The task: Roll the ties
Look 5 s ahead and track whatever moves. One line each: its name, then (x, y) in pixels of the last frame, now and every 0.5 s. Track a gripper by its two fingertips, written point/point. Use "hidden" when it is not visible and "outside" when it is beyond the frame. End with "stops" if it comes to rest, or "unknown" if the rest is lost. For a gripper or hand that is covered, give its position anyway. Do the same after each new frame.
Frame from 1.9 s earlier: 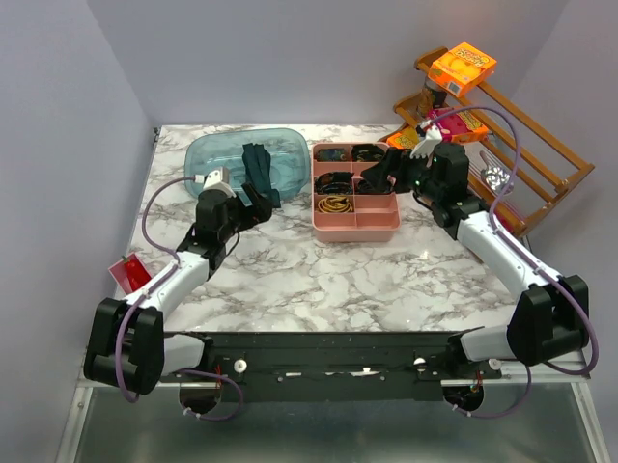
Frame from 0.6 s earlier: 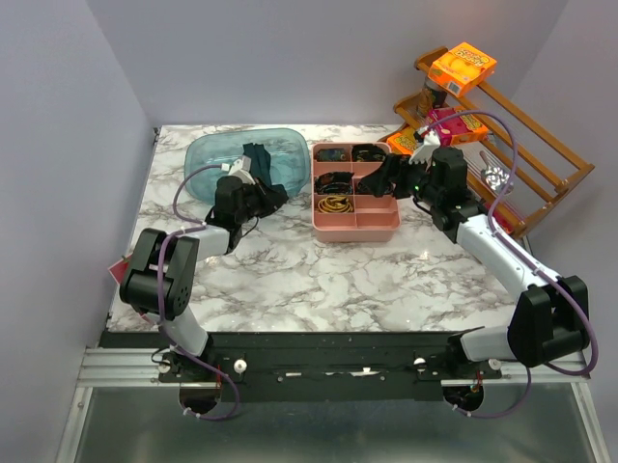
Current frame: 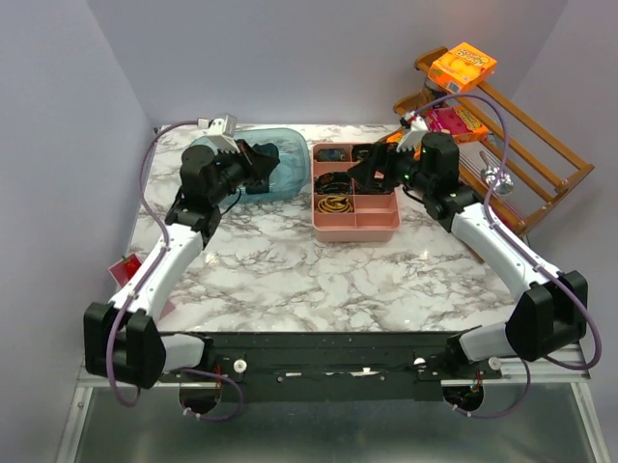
dark green tie: (262, 166) (256, 172) (258, 217) (259, 223) (255, 229) (266, 234) (335, 234) (383, 263) (391, 288) (380, 293) (378, 288)
robot's left gripper: (277, 159)/(277, 159) (263, 165)/(263, 165) (250, 243)/(250, 243) (251, 259)/(251, 259) (251, 274)/(251, 274) (250, 279)/(250, 279) (280, 222)/(280, 222) (338, 212)/(338, 212) (338, 219)/(338, 219) (322, 238)/(322, 238) (310, 251)/(310, 251)
robot's right gripper: (349, 170)/(373, 167) (322, 184)/(342, 183) (281, 199)/(299, 204) (263, 204)/(280, 214) (261, 211)/(263, 213) (265, 203)/(265, 203) (343, 183)/(343, 183) (409, 220)/(409, 220) (432, 253)/(432, 253) (436, 266)/(444, 275) (419, 266)/(439, 289)

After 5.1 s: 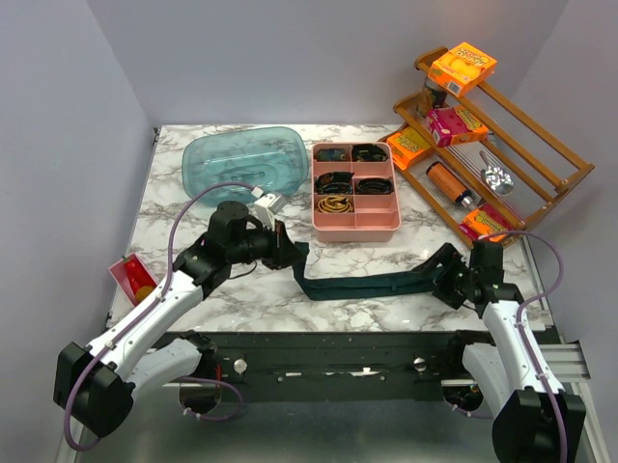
robot's left gripper: (306, 256)/(306, 256) (287, 267)/(287, 267) (255, 281)/(267, 281) (225, 270)/(257, 266) (260, 291)/(275, 287) (272, 290)/(277, 289) (271, 276)/(286, 274) (230, 268)/(249, 257) (213, 265)/(228, 253) stops
robot's right gripper: (414, 270)/(433, 292) (400, 263)/(422, 280) (336, 262)/(364, 261) (317, 271)/(344, 261) (309, 279)/(330, 267) (308, 276)/(330, 265) (305, 266)/(328, 254) (287, 252)/(310, 239) (253, 242)/(254, 242) (239, 252)/(239, 252) (235, 259)/(235, 259)

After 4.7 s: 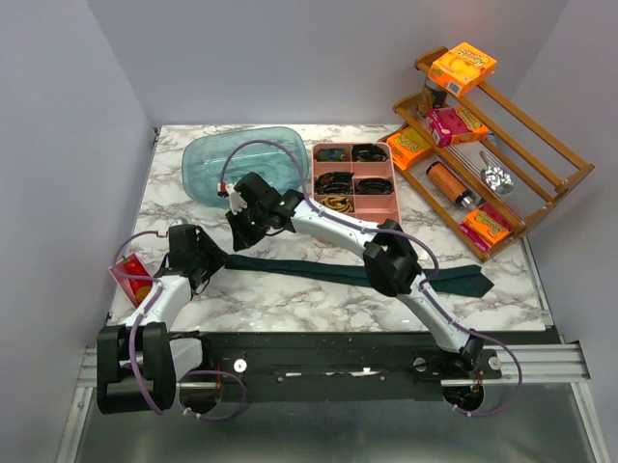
robot's left gripper: (215, 265)/(227, 255) (215, 264)/(228, 253) (223, 261)/(230, 255) (228, 258)/(233, 254) (227, 264)/(233, 260) (231, 263)/(231, 263) (232, 258)/(232, 258) (236, 251)/(236, 251) (241, 248)/(241, 248) (239, 246)/(239, 246) (246, 244)/(246, 244)
robot's right gripper: (235, 251)/(235, 250) (236, 262)/(236, 262) (238, 263)/(238, 263) (239, 263)/(239, 263) (241, 264)/(241, 264) (241, 263)/(241, 263) (243, 253)/(243, 253) (247, 259)/(247, 259) stops

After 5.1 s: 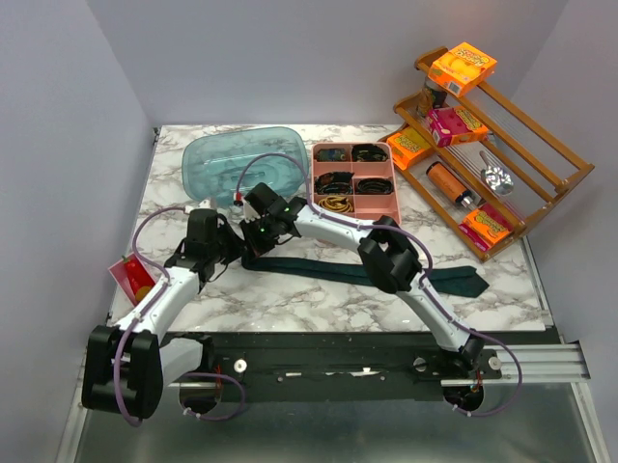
robot's left gripper: (250, 244)/(250, 244) (252, 242)/(252, 242) (250, 243)/(250, 243) (244, 240)/(244, 240) (242, 242)/(242, 242) (245, 235)/(245, 235) (262, 243)/(262, 243) (270, 244)/(270, 244) (267, 247)/(275, 244) (258, 244)/(273, 237) (235, 248)/(251, 237)
robot's right gripper: (247, 261)/(247, 261) (249, 260)/(249, 260) (254, 257)/(254, 257) (243, 255)/(243, 255) (255, 247)/(255, 247) (273, 254)/(273, 254) (277, 258)/(277, 258) (277, 257)/(277, 257) (279, 256)/(279, 256) (277, 247)/(277, 247) (264, 244)/(264, 244)

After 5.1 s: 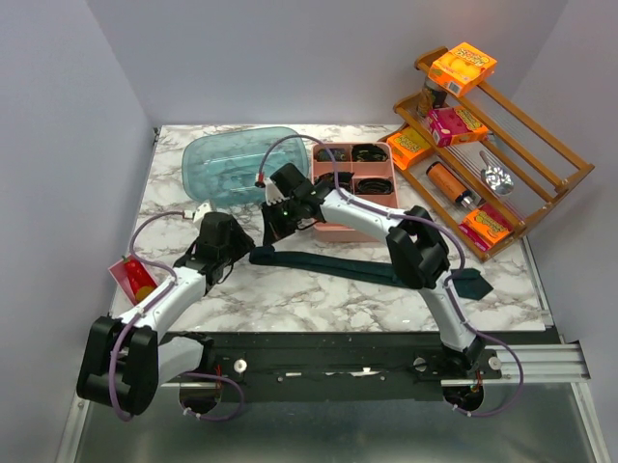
dark green tie: (378, 273) (378, 273) (378, 273) (377, 273) (372, 272) (368, 272) (365, 272) (364, 272) (361, 272) (358, 271) (355, 271)
robot's left gripper: (236, 249)/(251, 239) (246, 258)/(259, 249) (258, 252)/(262, 249) (260, 248)/(260, 248) (259, 243)/(259, 243) (258, 243)/(258, 243) (261, 246)/(261, 246) (254, 247)/(254, 247) (244, 250)/(244, 250) stops
robot's right gripper: (264, 245)/(264, 245) (275, 256)/(275, 256) (275, 256)/(275, 256) (273, 256)/(273, 256) (267, 250)/(267, 250) (265, 253)/(265, 253) (261, 258)/(261, 258) (261, 258)/(261, 258) (263, 253)/(263, 253) (253, 259)/(253, 259) (251, 264)/(251, 264)

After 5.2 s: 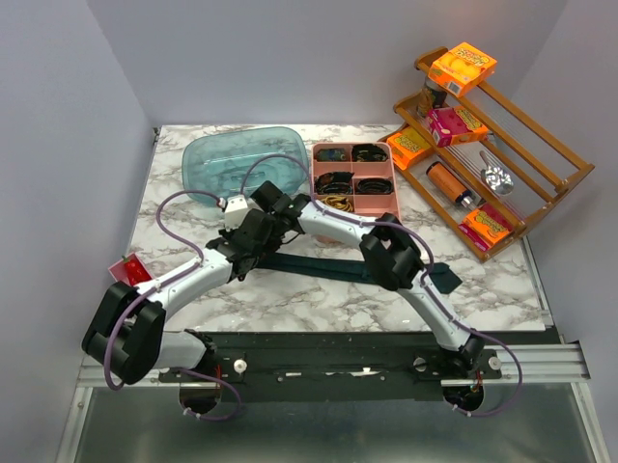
robot's left gripper: (241, 247)/(241, 247) (247, 242)/(247, 242) (263, 246)/(263, 246) (268, 252)/(268, 252) (258, 253)/(279, 254) (252, 243)/(276, 239) (251, 251)/(252, 250) (252, 274)/(252, 274) (255, 266)/(255, 266) (256, 259)/(256, 259) (255, 256)/(255, 256)
robot's right gripper: (252, 264)/(252, 264) (270, 249)/(270, 249) (292, 253)/(292, 253) (293, 253)/(293, 253) (297, 254)/(297, 254) (286, 242)/(286, 242) (255, 245)/(255, 245) (257, 251)/(257, 251) (264, 257)/(264, 257) (269, 260)/(269, 260) (270, 252)/(270, 252)

